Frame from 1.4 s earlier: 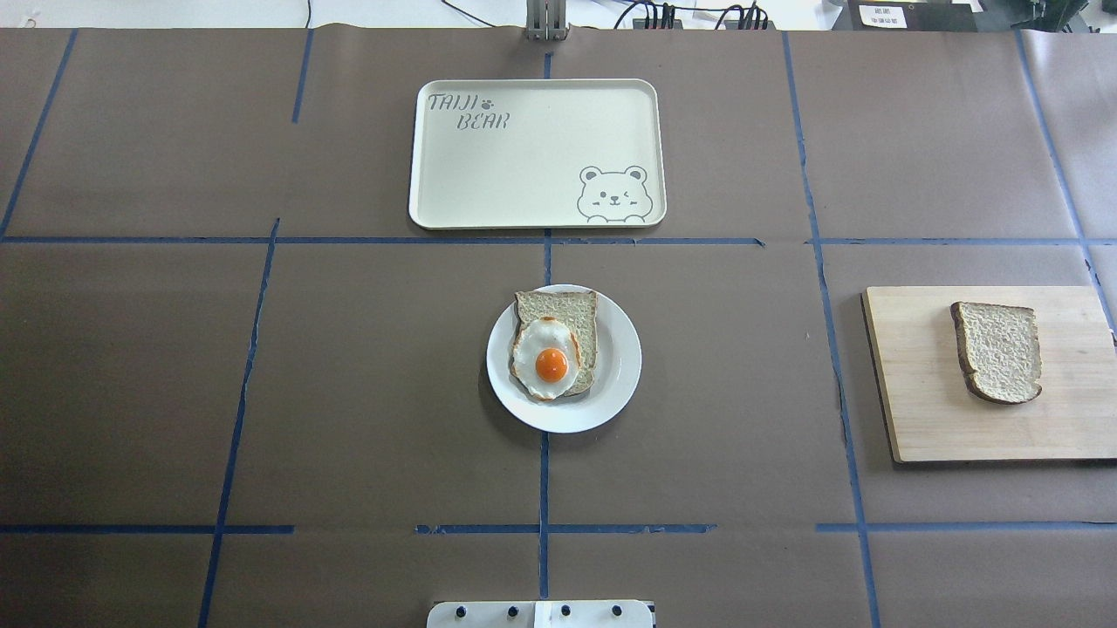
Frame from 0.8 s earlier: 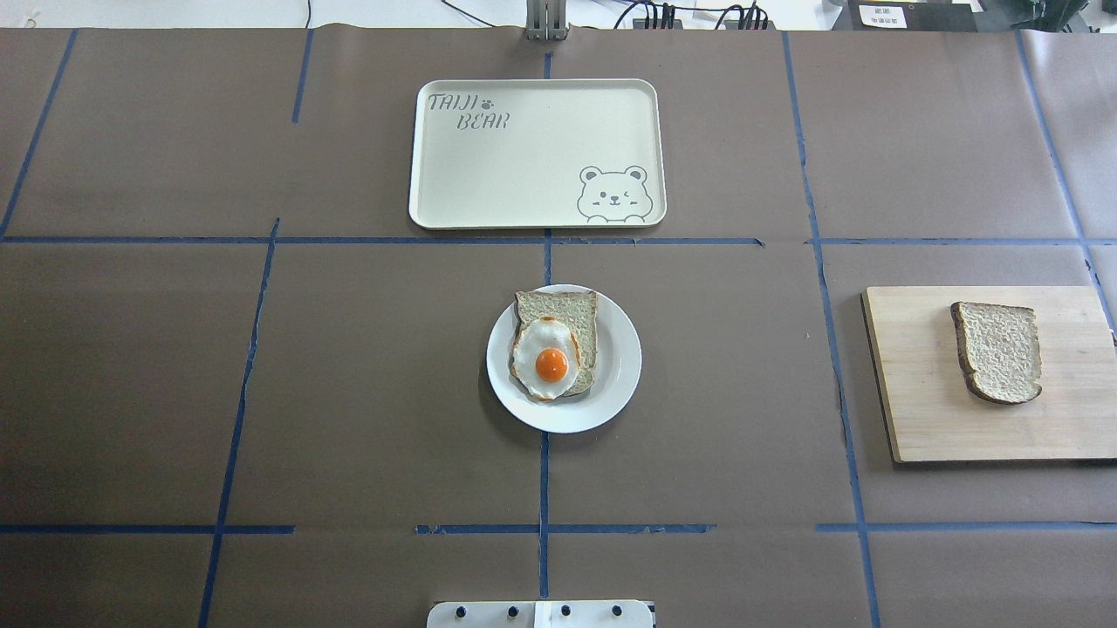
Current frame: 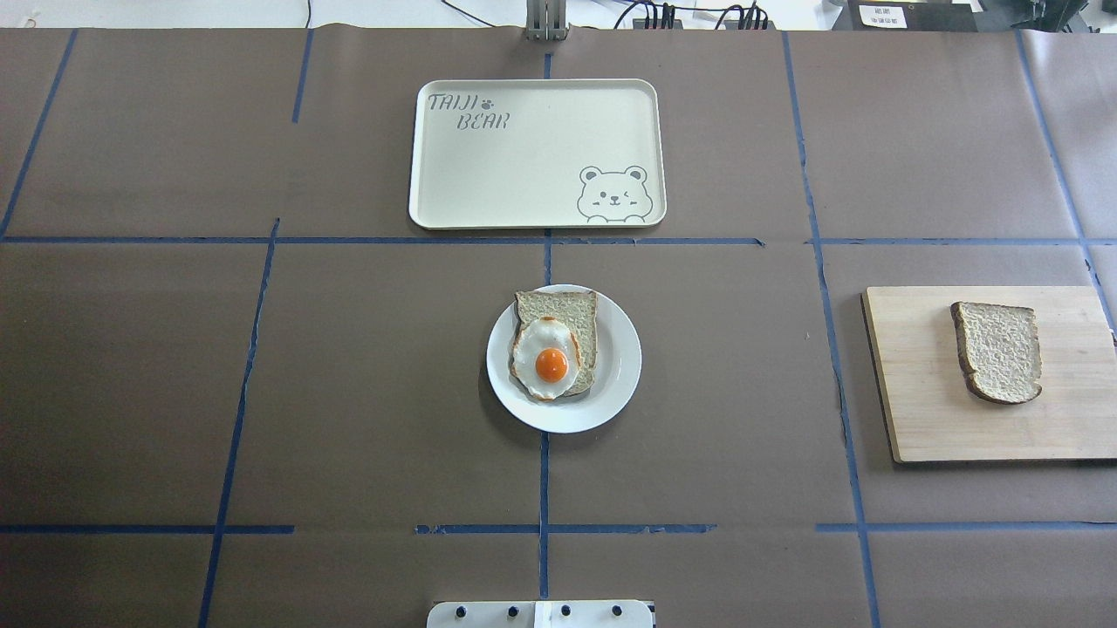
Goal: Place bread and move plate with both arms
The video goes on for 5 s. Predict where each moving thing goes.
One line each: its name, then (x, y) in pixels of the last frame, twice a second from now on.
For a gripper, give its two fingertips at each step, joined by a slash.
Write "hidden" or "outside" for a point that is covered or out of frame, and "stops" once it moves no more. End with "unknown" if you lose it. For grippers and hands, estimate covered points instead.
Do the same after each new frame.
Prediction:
robot's right gripper: outside outside outside outside (1075, 312)/outside (1036, 333)/(1097, 340) (1016, 344)/(1069, 348) (1008, 345)/(1058, 349) (1012, 348)/(1059, 353) (1016, 351)/(1057, 355) (1022, 353)/(1050, 355)

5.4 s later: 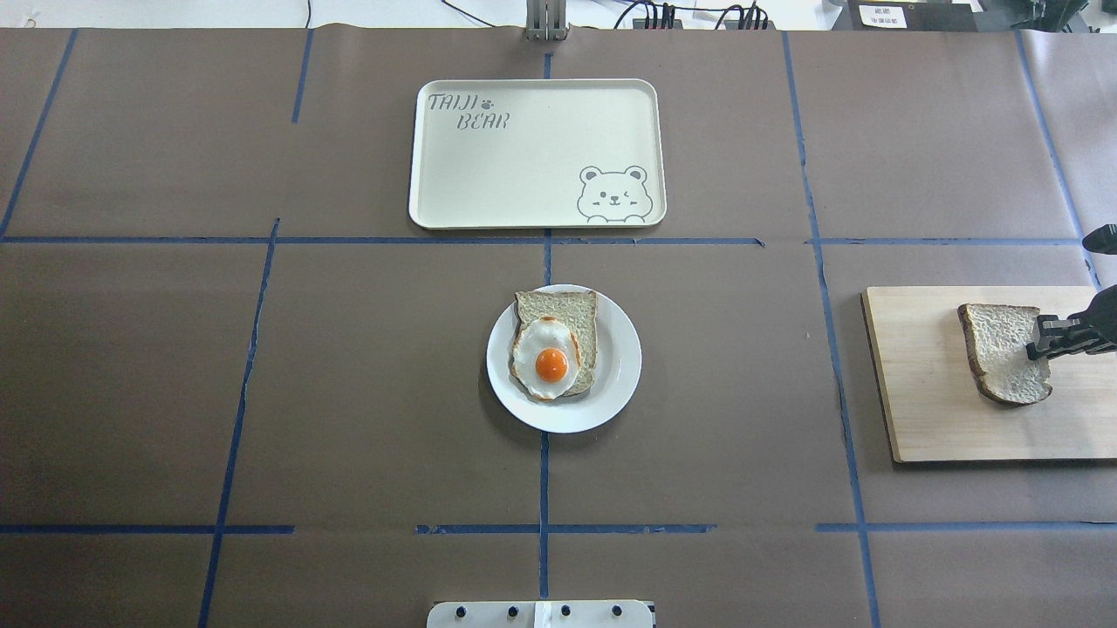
bread slice: (1005, 352) (1003, 351) (991, 345) (975, 331) (900, 260) (734, 268) (579, 291) (569, 312) (558, 333) (553, 345) (553, 346)
robot's right gripper: (1029, 352)/(1043, 354) (1034, 351)/(1037, 351) (1028, 342)/(1031, 343) (1013, 325)/(1016, 325) (952, 264)/(955, 264) (760, 230)/(763, 231) (604, 301)/(607, 302) (570, 336)/(574, 337) (577, 344)/(580, 345) (586, 349)/(589, 349) (570, 341)/(605, 349)

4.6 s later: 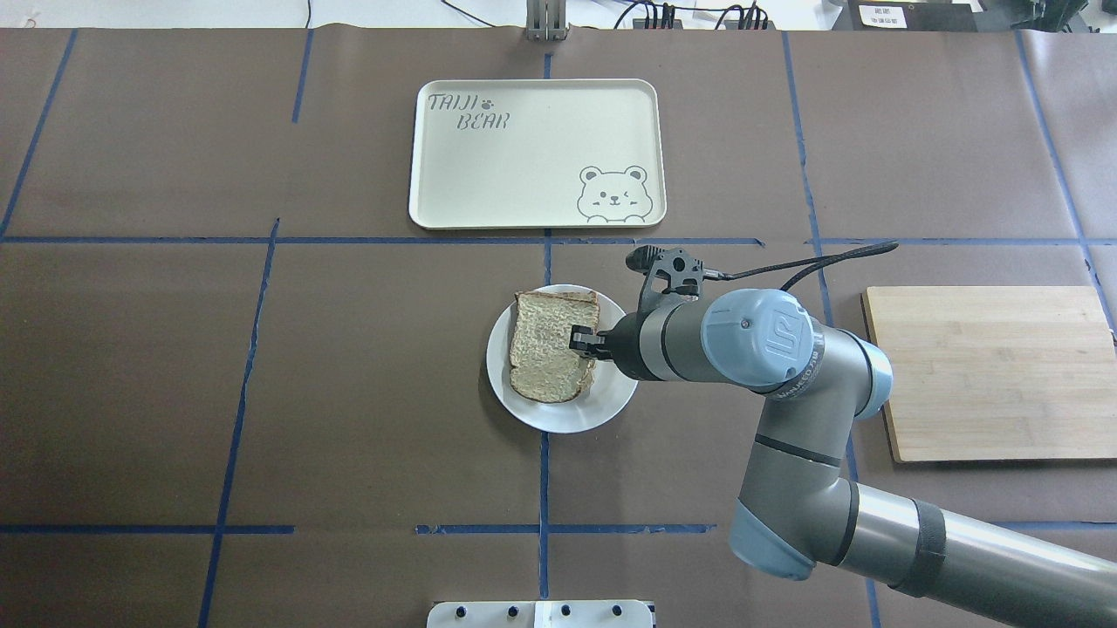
robot's left gripper: outside outside outside outside/(38, 213) (170, 246)/(223, 221) (322, 301)/(365, 272) (428, 342)/(456, 324) (462, 359)/(481, 345) (480, 364)/(497, 353) (492, 376)/(508, 366) (508, 384)/(520, 377)
robot's right gripper: (586, 349)/(589, 349) (569, 337)/(609, 347) (610, 276)/(672, 293) (699, 249)/(770, 250) (811, 234)/(885, 221) (885, 228)/(959, 215) (896, 231)/(969, 220) stops

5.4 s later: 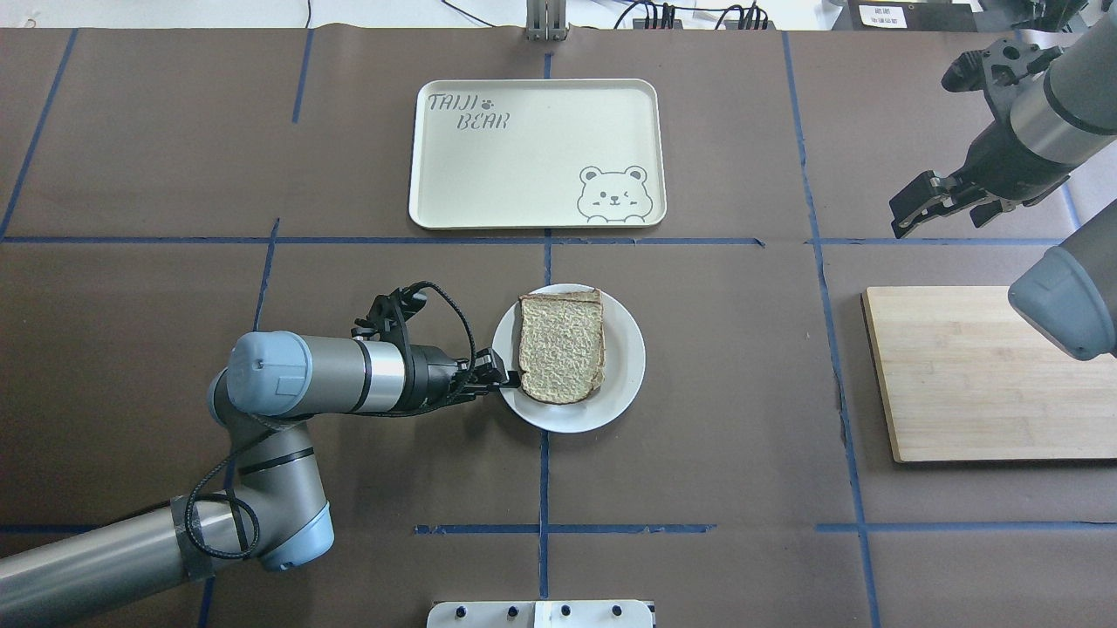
bread slice: (560, 347) (572, 328) (576, 281) (562, 187) (531, 127) (527, 117) (523, 119) stops
white round plate: (569, 358) (577, 341) (582, 295) (572, 199) (536, 138) (529, 127) (524, 128) stops
bread slice: (560, 344) (569, 327) (571, 281) (555, 186) (522, 128) (518, 120) stops
robot's left gripper: (513, 384)/(520, 380) (526, 376)/(528, 374) (535, 324)/(537, 322) (532, 234)/(533, 232) (505, 173)/(506, 170) (510, 164)/(511, 161) (481, 164)/(489, 145) (364, 154)/(402, 108) (121, 136)/(186, 108) outside outside
robot's right gripper: (898, 232)/(970, 221) (904, 228)/(977, 217) (936, 228)/(1009, 216) (957, 222)/(1031, 209) (961, 217)/(1034, 205) (961, 215)/(1034, 203) (961, 213)/(1034, 202) (963, 211)/(1035, 202) (1015, 216)/(1088, 208) outside outside

